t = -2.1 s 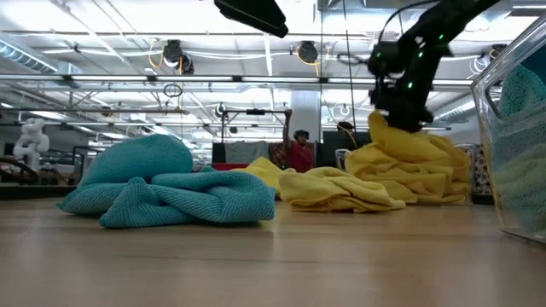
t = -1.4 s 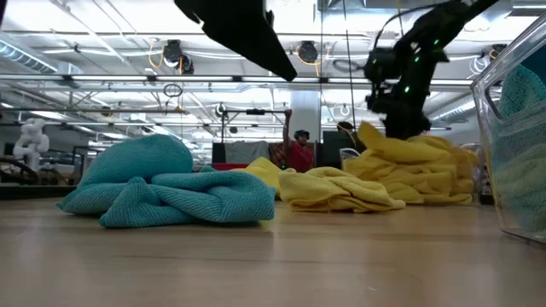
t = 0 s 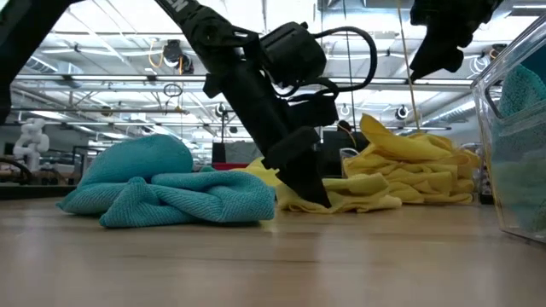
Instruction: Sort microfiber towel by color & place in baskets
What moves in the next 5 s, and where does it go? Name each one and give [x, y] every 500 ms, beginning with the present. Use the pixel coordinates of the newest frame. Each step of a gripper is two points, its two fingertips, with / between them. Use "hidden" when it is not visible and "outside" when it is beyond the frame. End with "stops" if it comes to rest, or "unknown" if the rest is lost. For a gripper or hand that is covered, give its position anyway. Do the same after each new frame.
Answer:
yellow towel 1: [340, 194] [361, 187] [386, 120] [412, 49] [412, 39] [420, 33] [437, 27] [456, 14] [434, 24] [411, 45] [409, 72]
left gripper: [329, 207]/[330, 198] [339, 191]/[340, 187] [363, 114]/[364, 109] [387, 32]/[388, 28] outside outside outside outside [312, 32]/[317, 27] [297, 53]/[302, 48] [295, 57]/[301, 51]
right gripper: [411, 82]/[409, 68] [414, 59]/[419, 43] outside outside outside outside outside outside outside [418, 30]/[415, 24] [411, 61]/[408, 54]

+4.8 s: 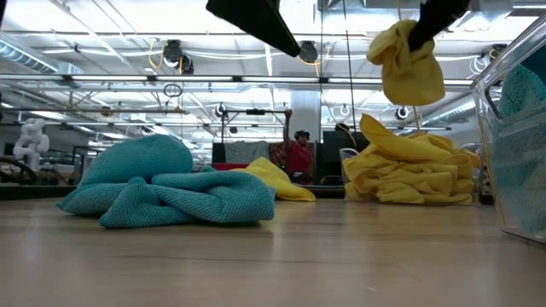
yellow towel 1: [408, 63] [413, 89] [415, 123] [415, 159] [418, 165] [418, 165] [414, 155] stops
yellow towel 3: [404, 142] [404, 142] [405, 145] [408, 152] [409, 154] [409, 154] [404, 143] stops
left gripper: [294, 57]/[300, 51] [295, 57]/[301, 51] [295, 56]/[301, 50] [295, 56]/[301, 50] [298, 54]/[303, 48] [298, 54]/[303, 48] [297, 55]/[303, 49] [283, 59]/[291, 55] [222, 78]/[239, 81] [175, 112]/[202, 112] [165, 151]/[197, 148]
right gripper: [411, 51]/[409, 44] [411, 79]/[408, 74] [410, 118]/[408, 113] [413, 165]/[409, 162] [410, 172]/[407, 169] [410, 172]/[407, 169] [422, 150]/[413, 144] [421, 119]/[415, 110] [417, 77]/[420, 60] [437, 55]/[415, 29] [434, 44]/[412, 10]

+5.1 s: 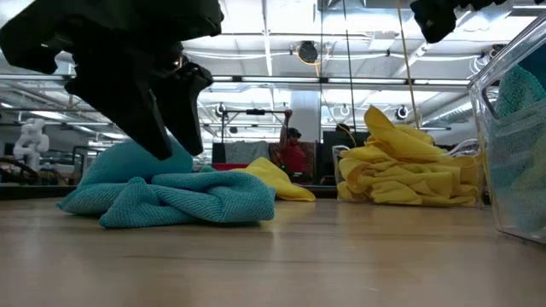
teal towel 1: [166, 187] [168, 195] [197, 184] [272, 137] [326, 67] [340, 45] [338, 40] [344, 32] [357, 4] [363, 3] [388, 3]
left gripper: [165, 159]/[197, 155] [154, 215]/[191, 201] [200, 191]/[212, 184] [275, 109]/[284, 104] [335, 14]/[345, 9] outside outside outside outside outside outside
right gripper: [432, 43]/[412, 7] [427, 37]/[411, 8] [432, 23]/[421, 0] [435, 19]/[426, 0] outside outside outside outside outside outside outside

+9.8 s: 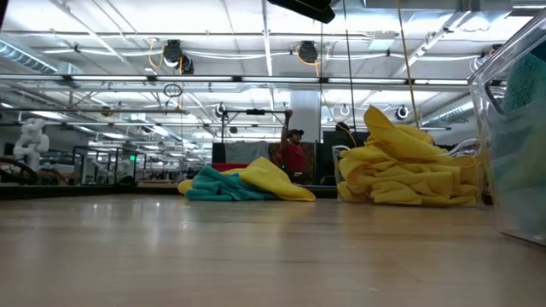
left gripper: [327, 23]/[334, 16] [317, 33]/[324, 27] [261, 59]/[276, 52] [218, 75]/[236, 65] [219, 81]/[230, 71] [221, 103]/[230, 95] [224, 124]/[229, 120] [228, 143]/[238, 143] [231, 161]/[250, 165] [234, 176]/[248, 180] [241, 168]/[247, 169]

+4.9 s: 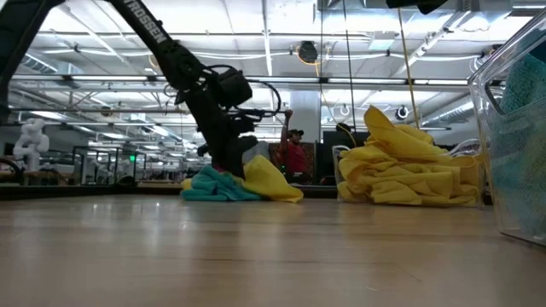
yellow towel 2: [255, 180] [262, 150] [270, 120] [277, 90] [250, 77] [252, 73] [249, 72] [265, 78] [310, 66] [364, 59] [421, 65]
left gripper: [239, 177]/[245, 179] [251, 129]/[255, 129] [263, 81]/[265, 78] [275, 33]/[276, 28] [261, 12]/[264, 7] [265, 4]/[269, 1] [264, 3]/[268, 0] [257, 25]/[261, 18] [241, 52]/[244, 42] [230, 77]/[233, 63] [230, 95]/[234, 79]
right gripper: [425, 14]/[390, 8] [379, 17]/[358, 16] [333, 20]/[326, 24] [288, 23]/[294, 32] [265, 31]/[271, 32] [261, 20]/[266, 22] [260, 17]/[265, 20] [269, 18]/[275, 21] [313, 9]/[318, 11] [366, 11]/[371, 11] [421, 33]/[425, 30]

